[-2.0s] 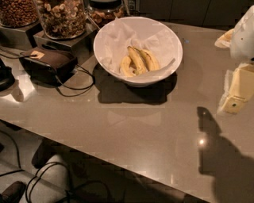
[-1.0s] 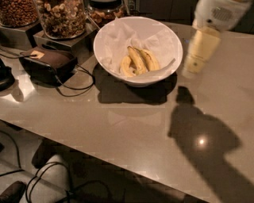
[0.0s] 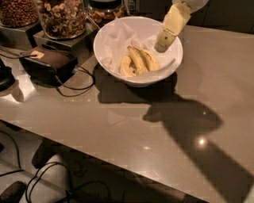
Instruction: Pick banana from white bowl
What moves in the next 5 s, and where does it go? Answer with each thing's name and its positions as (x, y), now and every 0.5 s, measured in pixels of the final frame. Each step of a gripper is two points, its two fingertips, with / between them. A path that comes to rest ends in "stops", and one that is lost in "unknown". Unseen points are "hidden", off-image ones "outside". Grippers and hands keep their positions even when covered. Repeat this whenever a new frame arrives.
robot gripper: (160, 50)/(164, 42) (151, 45)/(157, 39) (146, 45)/(152, 40) (143, 48)/(150, 44) (144, 54)/(152, 50) (148, 57)/(156, 52) (150, 58)/(160, 54) (149, 61)/(160, 56) (146, 65)/(157, 60) (145, 66)/(155, 63) (146, 67)/(153, 64)

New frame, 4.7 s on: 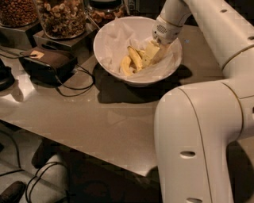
robot gripper: (144, 67)/(154, 63) (146, 67)/(152, 64) (147, 67)/(151, 65) (147, 67)/(150, 65) (147, 67)/(150, 65) (146, 67)/(150, 65) (150, 60)/(153, 59) (154, 51)/(157, 51) (155, 48)/(158, 48) (153, 50)/(158, 47) (150, 52)/(157, 46)

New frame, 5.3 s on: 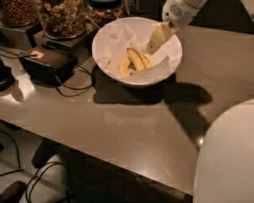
robot gripper: (149, 53)/(157, 46) (145, 54)/(162, 43) (142, 54)/(167, 41) (138, 55)/(166, 40) (136, 56)/(163, 41) (137, 57)/(156, 47) (137, 59)/(150, 54) (139, 59)/(150, 55) (141, 61)/(153, 57) (144, 63)/(155, 58) (143, 60)/(153, 57)

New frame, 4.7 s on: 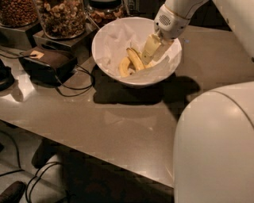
robot gripper: (145, 63)/(156, 59) (143, 59)/(152, 56) (137, 55)/(145, 54) (128, 60)/(137, 58) (124, 65)/(134, 63) (122, 70)/(133, 69) (120, 75)/(131, 75) (122, 72)/(131, 72) (120, 70)/(132, 68) (118, 69)/(132, 67) (119, 72)/(132, 70)

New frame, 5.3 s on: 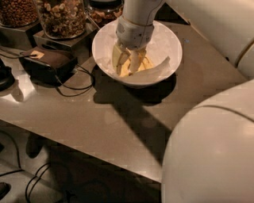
yellow banana: (136, 61) (136, 61) (136, 61) (136, 62) (136, 62) (135, 63) (135, 64) (134, 65) (133, 65) (135, 66) (140, 65)
robot gripper: (119, 75)/(132, 73) (123, 77)/(139, 74) (127, 77)/(139, 74) (131, 76)/(139, 74) (132, 75)/(137, 73) (132, 74)/(137, 72) (133, 71)/(138, 69) (132, 64)/(138, 63) (133, 62)/(138, 61) (136, 52)/(141, 50) (140, 44)/(145, 43)

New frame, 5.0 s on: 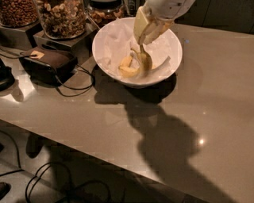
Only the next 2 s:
yellow banana: (140, 65) (142, 58) (147, 57) (153, 59) (158, 61)
robot gripper: (140, 44)/(145, 43) (145, 32)/(150, 31) (150, 28)/(156, 28) (156, 29)/(162, 29) (162, 29)/(169, 29)

